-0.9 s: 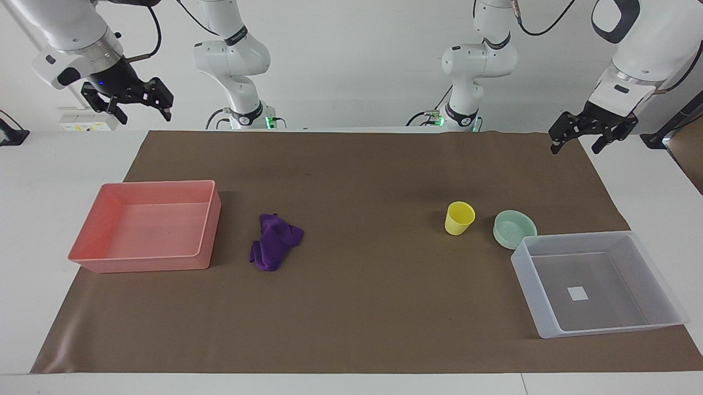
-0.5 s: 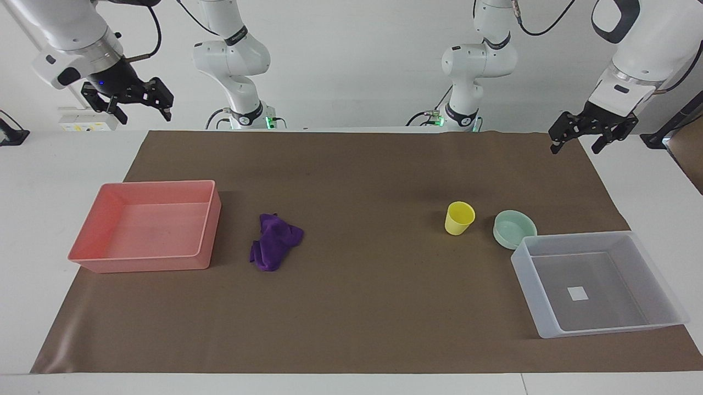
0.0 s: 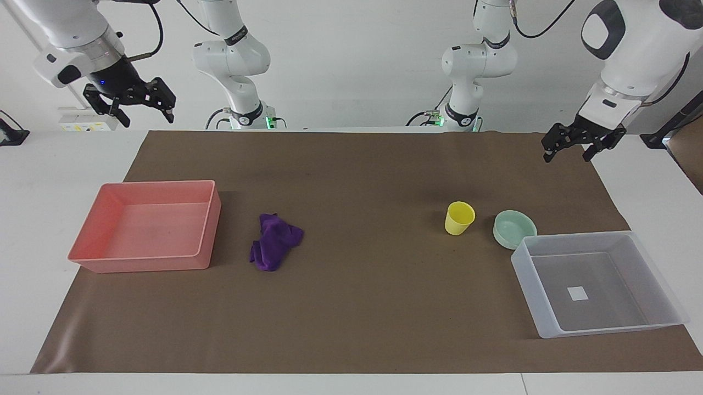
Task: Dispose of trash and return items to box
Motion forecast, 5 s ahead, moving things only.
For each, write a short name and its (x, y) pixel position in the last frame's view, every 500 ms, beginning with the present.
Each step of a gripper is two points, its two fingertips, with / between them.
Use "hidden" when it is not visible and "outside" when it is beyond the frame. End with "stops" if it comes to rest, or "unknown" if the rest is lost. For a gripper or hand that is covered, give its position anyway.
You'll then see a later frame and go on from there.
purple cloth: (275, 241) (275, 241) (275, 242) (273, 243) (256, 237) (205, 197) (151, 193) (167, 215) (177, 228) stops
mint green bowl: (514, 229) (514, 229) (514, 229) (512, 227) (510, 217) (522, 209) (549, 208) (569, 259) (578, 293) stops
left gripper: (127, 126)/(172, 122) (193, 190)/(235, 183) (245, 238)/(280, 230) (263, 243)/(275, 239) (247, 225)/(255, 223) (193, 182)/(200, 180) (137, 180)/(146, 177) (146, 202)/(162, 200) (145, 214)/(175, 211) (156, 191)/(197, 188) (139, 147)/(183, 146)
right gripper: (547, 161)/(585, 160) (522, 188)/(556, 186) (508, 210)/(536, 207) (506, 216)/(527, 216) (519, 216)/(524, 216) (537, 202)/(541, 204) (564, 200)/(569, 202) (582, 249)/(587, 252) (590, 283)/(597, 284) (580, 252)/(611, 246) (503, 204)/(537, 199)

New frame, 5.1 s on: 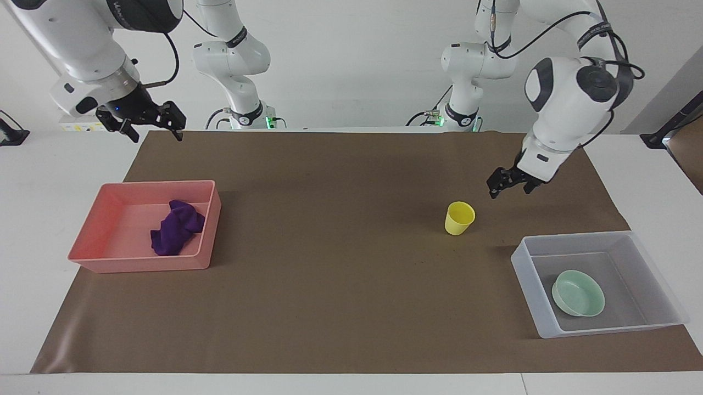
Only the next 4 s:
yellow cup: (459, 218) (459, 218) (459, 218) (461, 218) (472, 219) (562, 232) (589, 284) (585, 291) (585, 291)
left gripper: (136, 142)/(180, 140) (139, 125)/(183, 123) stops
right gripper: (492, 198)/(526, 193) (471, 208)/(502, 204) (467, 213)/(491, 210) (470, 215)/(475, 216) (482, 213)/(486, 215) (573, 224)/(578, 226) (598, 276)/(604, 277) (577, 251)/(602, 246) (554, 171)/(592, 166)

